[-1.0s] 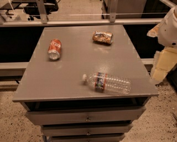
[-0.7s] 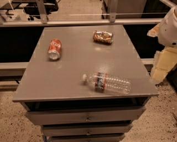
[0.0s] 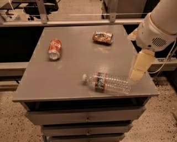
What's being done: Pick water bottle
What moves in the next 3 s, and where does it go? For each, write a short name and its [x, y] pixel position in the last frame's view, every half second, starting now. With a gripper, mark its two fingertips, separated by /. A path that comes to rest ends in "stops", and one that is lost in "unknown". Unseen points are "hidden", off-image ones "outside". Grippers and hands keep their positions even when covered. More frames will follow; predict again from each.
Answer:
robot gripper: [132, 83]/[128, 38] [115, 90]/[114, 47] [104, 100]/[106, 57] [100, 104]/[104, 64] [97, 102]/[103, 66] [98, 95]/[102, 77] [98, 91]/[102, 77]

